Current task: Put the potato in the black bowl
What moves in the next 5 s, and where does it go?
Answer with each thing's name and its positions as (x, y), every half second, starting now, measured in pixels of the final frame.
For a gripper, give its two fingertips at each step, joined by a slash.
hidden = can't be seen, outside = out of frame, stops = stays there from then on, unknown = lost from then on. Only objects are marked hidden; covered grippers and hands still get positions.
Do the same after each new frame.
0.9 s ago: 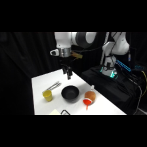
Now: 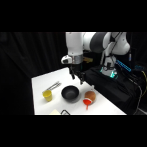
brown plush potato with red hat: (89, 98) (89, 98) (89, 98) (89, 98) (88, 98) (87, 98) (86, 97) (82, 92) (73, 89) (70, 90) (72, 94)
gripper: (73, 79)/(81, 84) (86, 85)/(98, 89) (89, 91)/(100, 94) (88, 95)/(99, 97) (86, 96)/(95, 98) (87, 98)/(91, 99) (90, 97)/(90, 97) (86, 93)/(86, 93) (76, 88)/(76, 88) (72, 89)/(73, 90) (68, 88)/(73, 92)

